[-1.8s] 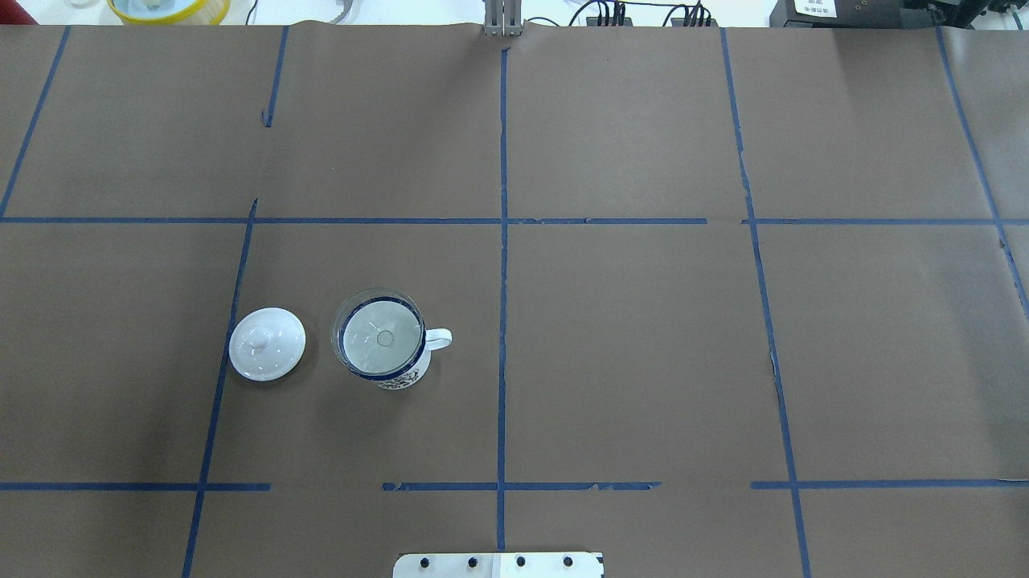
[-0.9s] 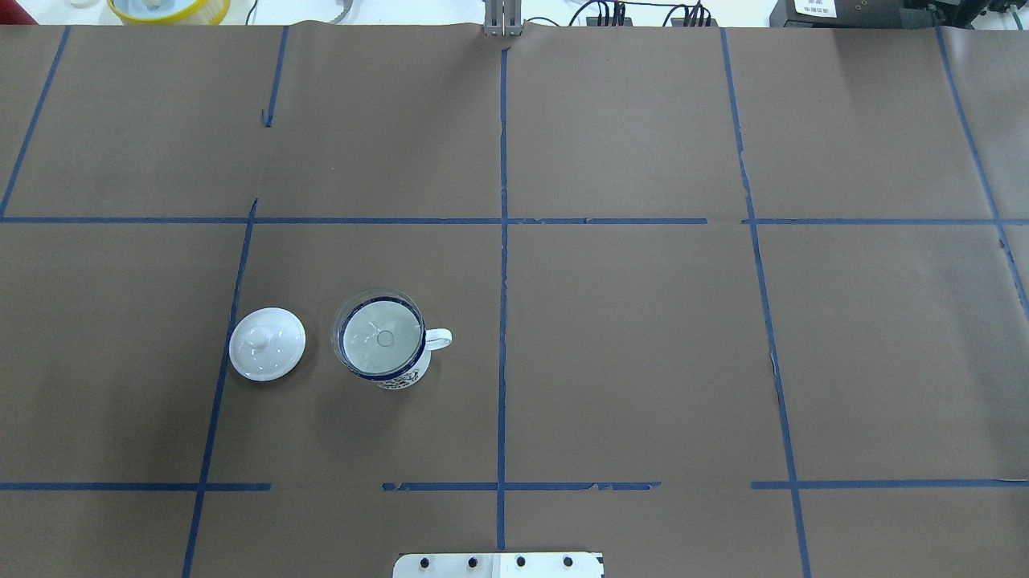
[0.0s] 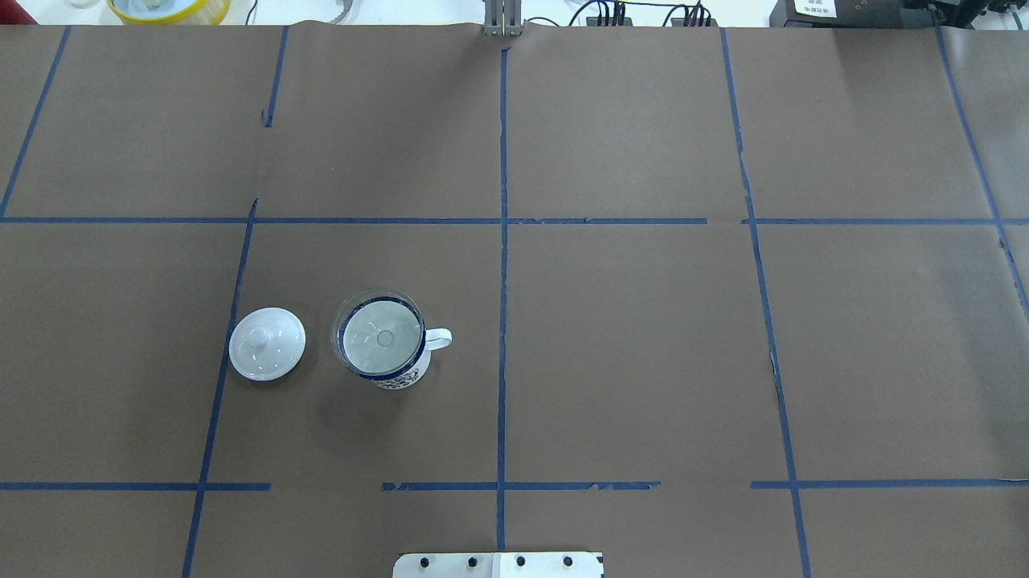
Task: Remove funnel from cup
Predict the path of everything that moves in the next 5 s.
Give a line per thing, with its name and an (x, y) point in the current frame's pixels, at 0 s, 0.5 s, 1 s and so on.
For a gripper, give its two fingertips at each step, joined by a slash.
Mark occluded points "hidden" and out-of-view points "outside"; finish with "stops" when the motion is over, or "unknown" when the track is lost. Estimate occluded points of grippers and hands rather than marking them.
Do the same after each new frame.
clear glass funnel: (379, 334) (379, 334) (379, 334) (379, 334) (379, 334) (378, 333) (376, 331) (373, 329) (339, 244) (333, 166) (367, 124)
robot's left gripper: outside (59, 95)/(111, 106) (259, 204)/(318, 194) (366, 277)/(431, 260) (388, 321)/(454, 304) (391, 339)/(454, 325) (411, 340)/(429, 336) (418, 322)/(422, 321) (390, 228)/(393, 227) (361, 132)/(364, 130) (384, 78)/(386, 76)

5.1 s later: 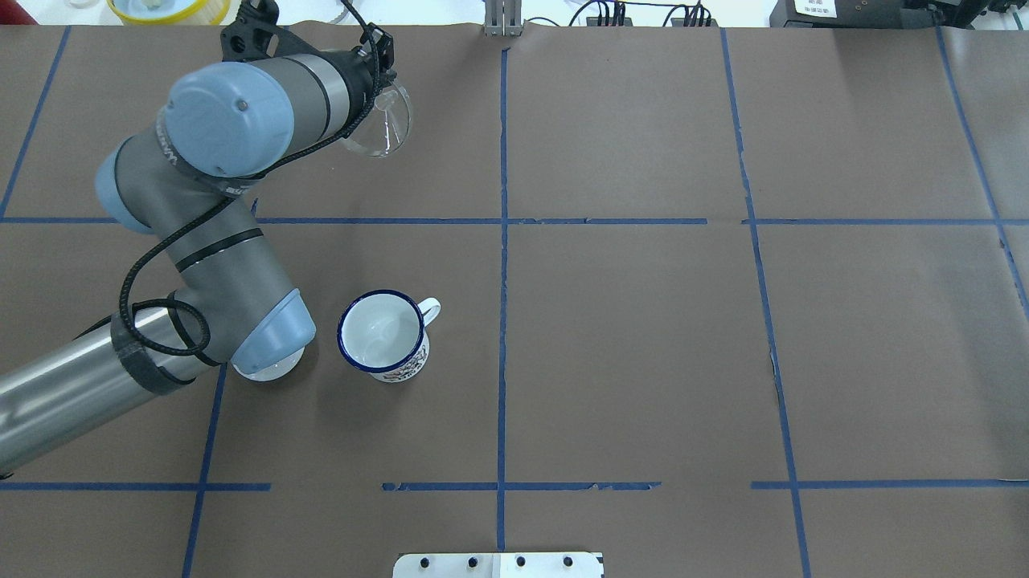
clear glass funnel: (373, 119) (352, 134) (343, 139) stops
robot's left gripper: (385, 77)/(386, 74) (361, 100)/(361, 97) (348, 112)/(350, 108) (342, 108)/(358, 67) (320, 131)/(363, 93) (309, 136)/(368, 113) (268, 177)/(332, 160) (240, 255)/(308, 247) (223, 314)/(287, 310) (220, 334)/(283, 331) (232, 337)/(282, 334)

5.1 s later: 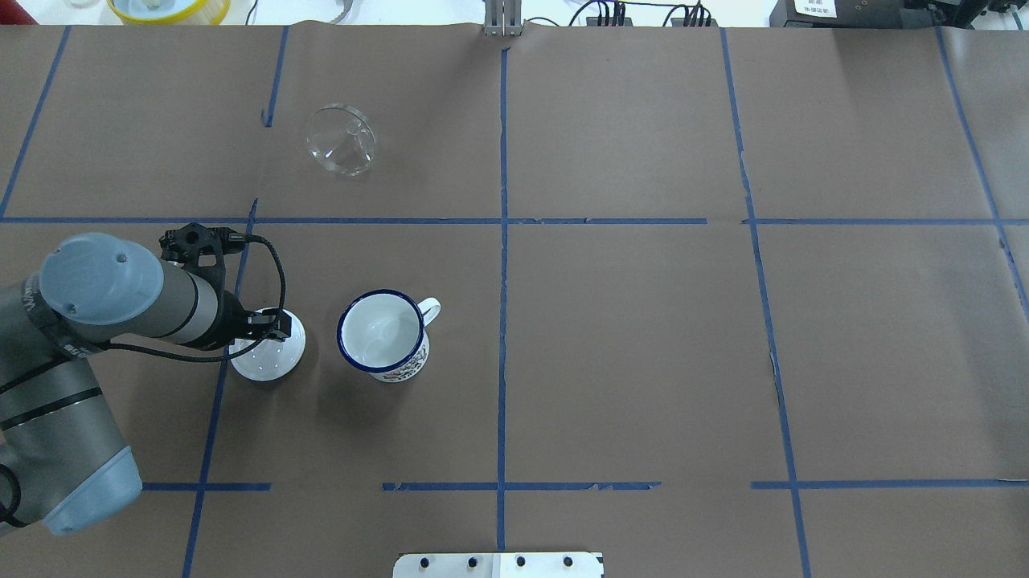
round white lid: (267, 344) (267, 343) (268, 337) (270, 321) (317, 315) (351, 317) (375, 322) (377, 327) stops
robot's left gripper: (234, 337)/(282, 334) (242, 336)/(280, 334) (251, 330)/(274, 329) (235, 309)/(261, 308) (287, 302)/(317, 299) (341, 300)/(369, 296) (357, 309)/(383, 305) (359, 318)/(386, 314) stops

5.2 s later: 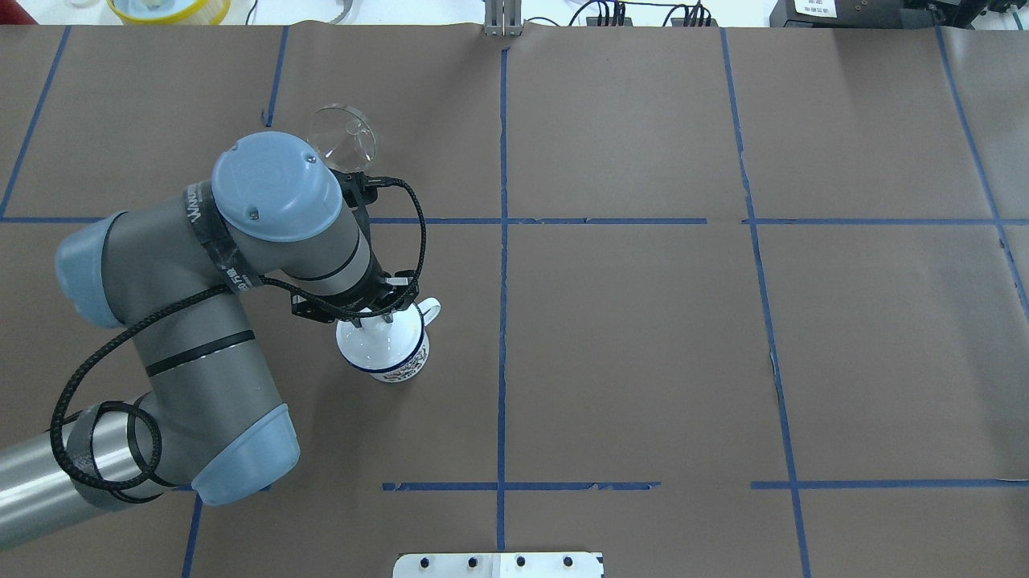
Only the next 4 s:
robot's left gripper: (361, 319)/(387, 315) (355, 319)/(392, 313) (314, 284)/(386, 282) (143, 193)/(216, 209) outside outside outside outside outside

